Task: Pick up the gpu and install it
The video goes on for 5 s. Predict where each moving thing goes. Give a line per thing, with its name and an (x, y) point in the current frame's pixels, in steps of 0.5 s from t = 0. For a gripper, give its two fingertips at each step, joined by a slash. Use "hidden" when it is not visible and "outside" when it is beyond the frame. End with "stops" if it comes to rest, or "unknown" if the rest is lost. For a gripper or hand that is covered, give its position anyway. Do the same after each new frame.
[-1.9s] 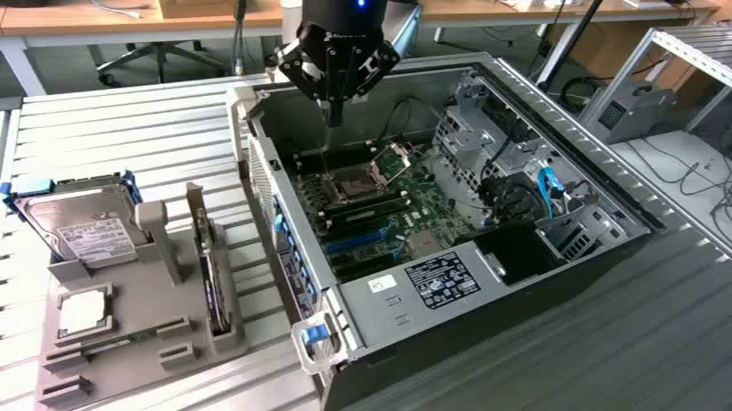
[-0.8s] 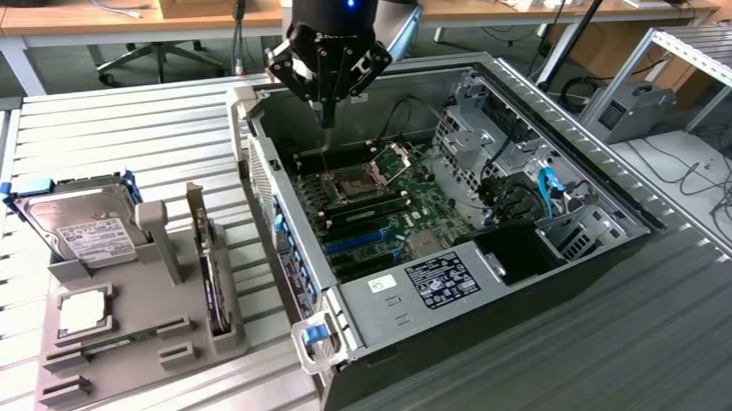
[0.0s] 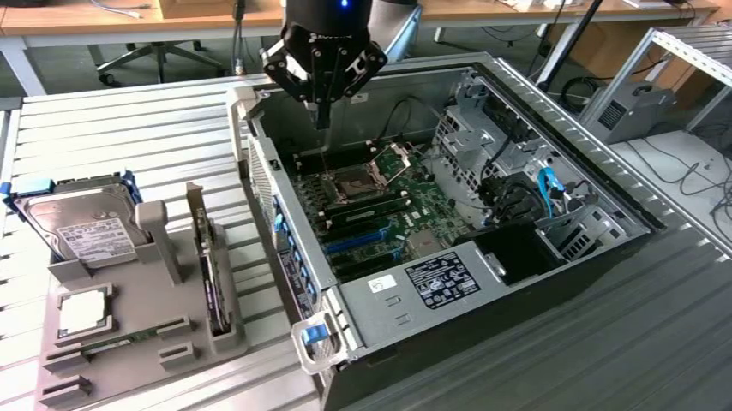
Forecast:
gripper: (322, 123)/(322, 123) (317, 124)/(317, 124) (315, 124)/(314, 124) (312, 124)/(312, 125) (310, 125)/(309, 125) (307, 125)/(307, 125) (305, 126)/(304, 126) (302, 126)/(301, 126) (299, 127)/(299, 127) stops

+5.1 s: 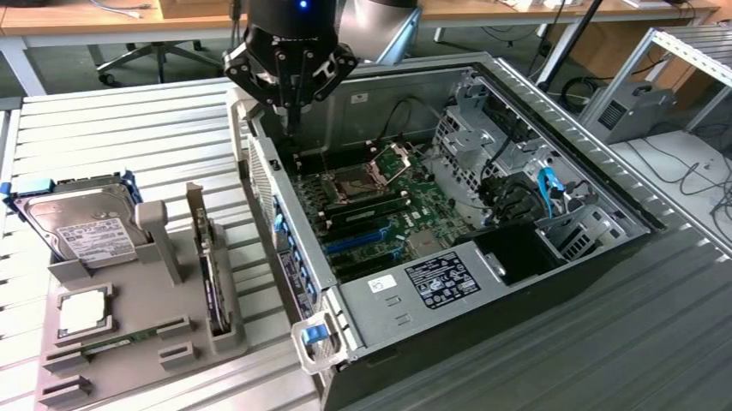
gripper: (294, 128)/(293, 128) (291, 128)/(291, 128) (288, 128)/(288, 129) (285, 129)/(285, 129) (282, 129)/(282, 130) (279, 130)/(278, 130) (275, 131)/(274, 131) (271, 131)/(270, 132) (266, 132)/(265, 132) (261, 133)/(261, 133) (257, 134)/(256, 134)

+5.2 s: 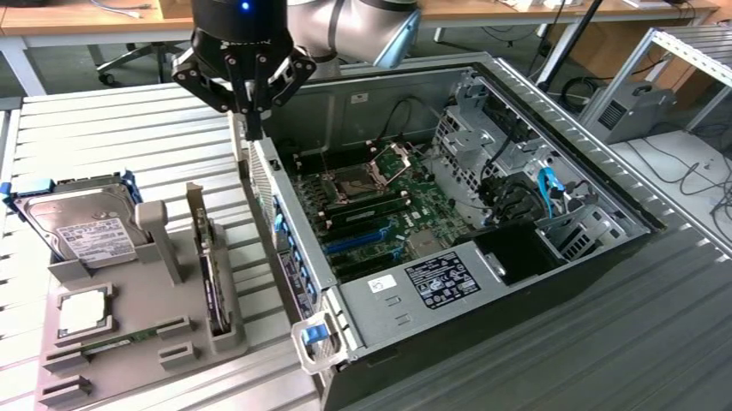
gripper: (255, 134)/(254, 134) (252, 135)/(251, 135) (248, 135)/(247, 135) (245, 136)/(244, 136) (242, 136)/(241, 136) (238, 137)/(238, 137) (234, 138)/(234, 138) (231, 138)/(230, 138) (227, 139)/(226, 139) (224, 139)/(223, 139) (219, 140)/(219, 140)

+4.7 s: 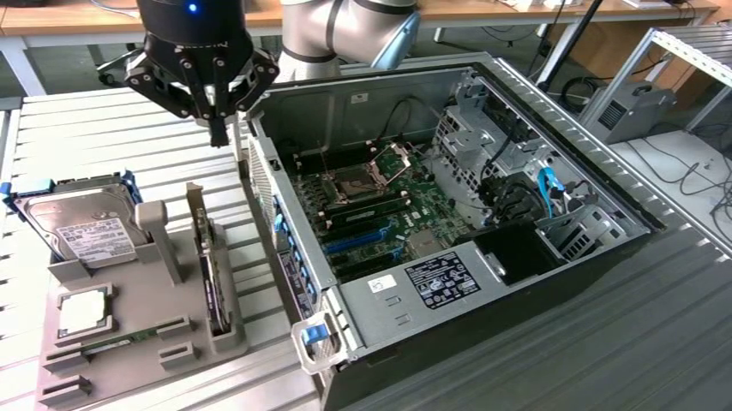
gripper: (222, 140)/(222, 140) (217, 141)/(217, 141) (214, 141)/(213, 141) (212, 141)/(211, 142) (212, 142)/(211, 142) (212, 143)/(211, 143) (212, 144)/(212, 145) stops

